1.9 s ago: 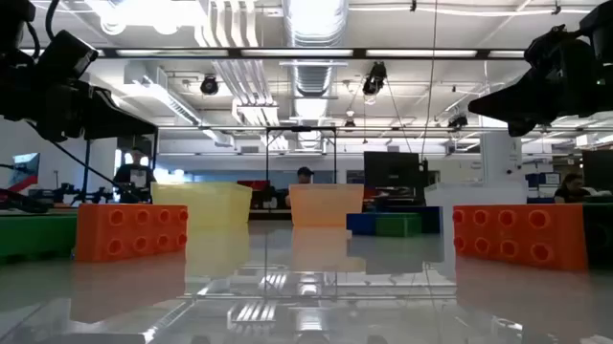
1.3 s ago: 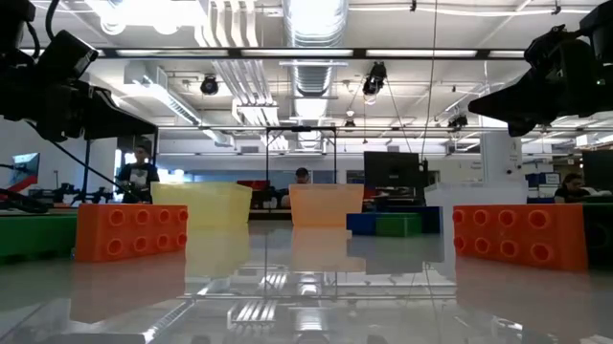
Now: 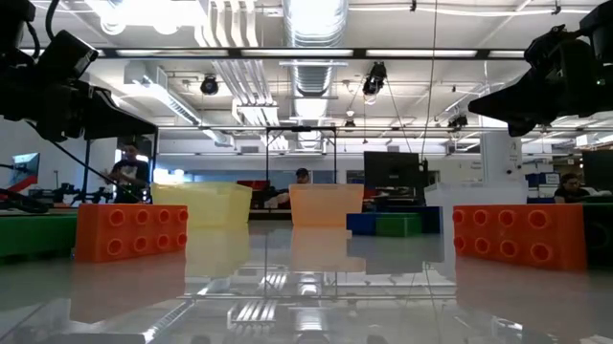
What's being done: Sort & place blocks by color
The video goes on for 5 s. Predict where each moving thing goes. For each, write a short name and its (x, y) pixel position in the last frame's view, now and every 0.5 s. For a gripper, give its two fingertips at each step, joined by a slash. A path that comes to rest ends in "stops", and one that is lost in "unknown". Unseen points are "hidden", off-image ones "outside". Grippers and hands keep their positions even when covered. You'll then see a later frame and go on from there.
robot's left gripper: (152, 137)/(152, 137) (152, 137)/(152, 137) (152, 137)/(152, 137) (152, 137)/(152, 137) (153, 136)/(153, 136) (161, 62)/(161, 62) (165, 57)/(165, 57) (177, 75)/(177, 75) (180, 99)/(180, 99) (182, 86)/(182, 86) (180, 83)/(180, 83)
robot's right gripper: (471, 127)/(470, 128) (471, 127)/(470, 127) (471, 127)/(470, 127) (471, 127)/(471, 128) (471, 127)/(470, 127) (469, 107)/(468, 109) (465, 111)/(465, 113) (464, 116)/(465, 118) (463, 109)/(464, 110) (465, 60)/(465, 62) (447, 59)/(446, 61)

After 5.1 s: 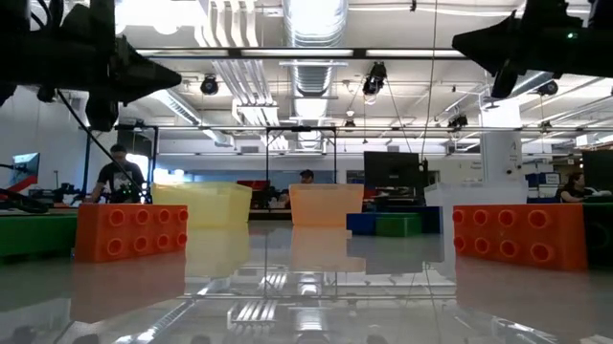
robot's left gripper: (180, 75)/(180, 75) (180, 55)/(180, 55) (180, 54)/(180, 54) (180, 55)/(180, 55) stops
robot's right gripper: (440, 62)/(439, 64) (405, 48)/(405, 50) (379, 31)/(379, 33) (377, 70)/(377, 72) (421, 134)/(421, 135) (435, 145)/(435, 146) (429, 170)/(432, 173) (404, 189)/(407, 188) (408, 206)/(411, 204) (409, 205)/(410, 204) (409, 200)/(409, 200)

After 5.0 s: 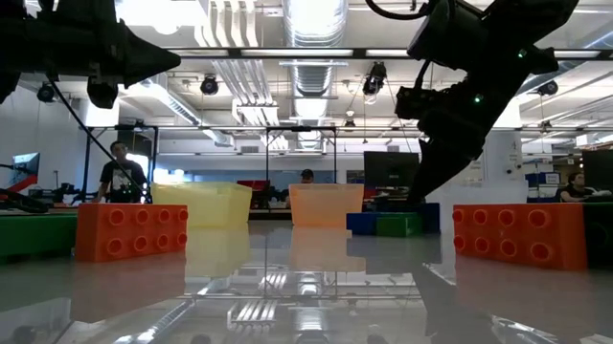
green block: (398, 225) (398, 225) (397, 225) (401, 211) (366, 217) (297, 243) (288, 247) stops
blue block: (411, 218) (410, 220) (410, 220) (410, 220) (409, 221) (406, 225) (405, 226) (405, 226) (403, 220) (378, 151) (336, 145)
blue block: (368, 224) (368, 224) (368, 224) (366, 224) (360, 223) (353, 223) stops
robot's right gripper: (409, 199)/(409, 199) (408, 193)/(409, 193) (410, 210)/(413, 209) (409, 214)/(412, 213) (410, 199)/(410, 199) (403, 174)/(402, 174) (410, 192)/(394, 198) (412, 227)/(395, 226) (407, 222)/(399, 221) (383, 147)/(380, 149) (334, 139)/(336, 140)

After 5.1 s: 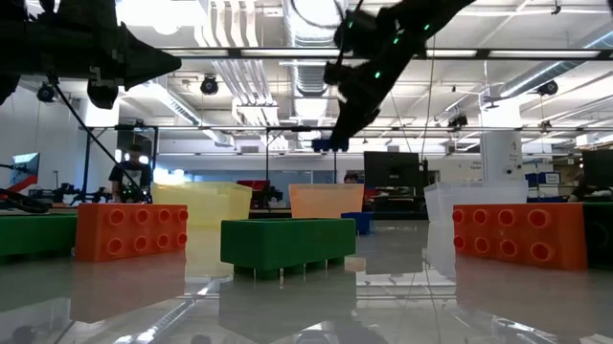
blue block: (330, 145) (329, 193) hidden hidden hidden hidden hidden hidden hidden hidden hidden
robot's left gripper: (180, 63)/(180, 63) (180, 63)/(180, 63) (180, 63)/(180, 63) (196, 48)/(196, 48) (223, 45)/(223, 45) (245, 61)/(245, 61) (178, 86)/(178, 86) (96, 156)/(96, 156) (108, 181)/(113, 181) (121, 198)/(140, 200) (132, 211)/(152, 213)
robot's right gripper: (332, 147)/(334, 147) (328, 191)/(330, 190) (332, 176)/(335, 176) (331, 133)/(331, 136) (350, 98)/(348, 101) (391, 62)/(390, 64) (400, 27)/(399, 29) (399, 30)/(398, 31) (399, 30)/(398, 31) (398, 34)/(397, 35) (397, 41)/(396, 42)

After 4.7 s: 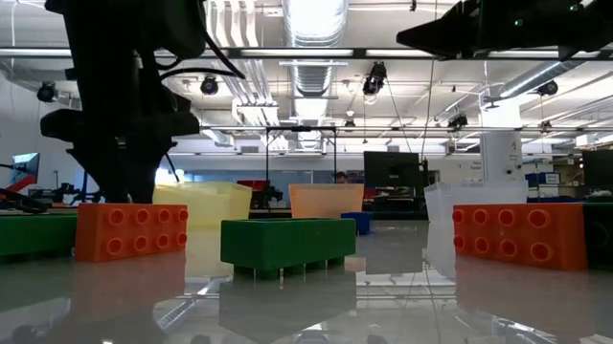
orange block: hidden hidden hidden (177, 190) (235, 134) (216, 169) (211, 183) hidden hidden hidden hidden
robot's left gripper: (122, 205)/(141, 208) (134, 211)/(152, 213) (141, 212)/(149, 213) (168, 177)/(173, 176) (224, 128)/(228, 127) (207, 164)/(211, 164) (203, 180)/(208, 182) (203, 180)/(209, 182) (200, 164)/(211, 165) (189, 128)/(196, 123) (121, 146)/(130, 141)
robot's right gripper: (397, 37)/(396, 38) (397, 42)/(396, 42) (397, 42)/(396, 43) (397, 42)/(396, 43) (397, 44)/(397, 45) (397, 50)/(396, 51) (397, 53)/(397, 54) (397, 53)/(397, 54) (397, 53)/(397, 54) (397, 54)/(397, 55) (398, 61)/(398, 62)

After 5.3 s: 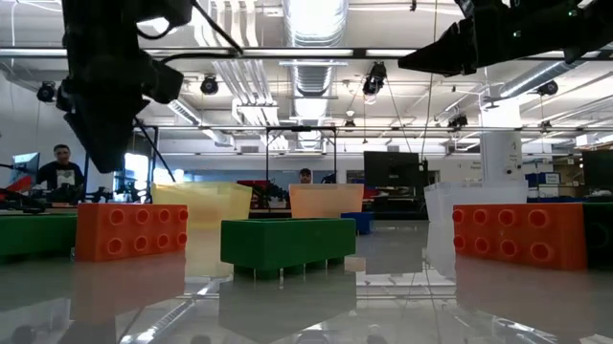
small orange block: hidden hidden hidden hidden hidden hidden hidden hidden (214, 160) (213, 168) (210, 173)
robot's left gripper: (107, 172)/(118, 171) (125, 185)/(140, 190) (121, 209)/(136, 216) (134, 215)/(148, 219) (135, 216)/(145, 219) (140, 214)/(147, 216) (203, 150)/(209, 145) (236, 123)/(241, 122) (210, 160)/(219, 161) (211, 166)/(220, 167) (206, 172)/(215, 173)

